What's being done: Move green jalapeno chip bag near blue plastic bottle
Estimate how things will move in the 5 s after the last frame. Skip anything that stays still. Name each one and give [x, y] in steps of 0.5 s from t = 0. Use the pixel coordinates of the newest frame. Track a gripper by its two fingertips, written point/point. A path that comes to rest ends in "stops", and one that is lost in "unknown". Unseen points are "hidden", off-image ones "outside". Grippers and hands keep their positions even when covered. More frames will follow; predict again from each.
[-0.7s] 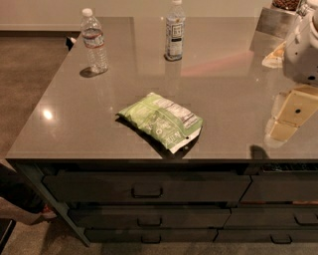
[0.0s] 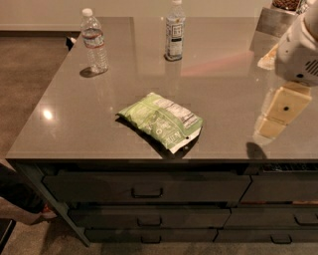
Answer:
green jalapeno chip bag: [161, 121] [161, 121] [161, 121] [161, 121] [161, 121] [161, 121] [161, 121] [160, 112] [161, 100] [164, 82] [171, 62]
robot gripper with tan fingers: [260, 142]/[258, 65] [237, 143]/[240, 72] [214, 145]/[221, 80] [193, 145]/[204, 86] [177, 144]/[190, 89] [163, 143]/[177, 93] [157, 145]/[169, 98] [160, 133]/[168, 103] [164, 113]/[168, 97] [168, 88]/[170, 81] [174, 67]/[176, 61]

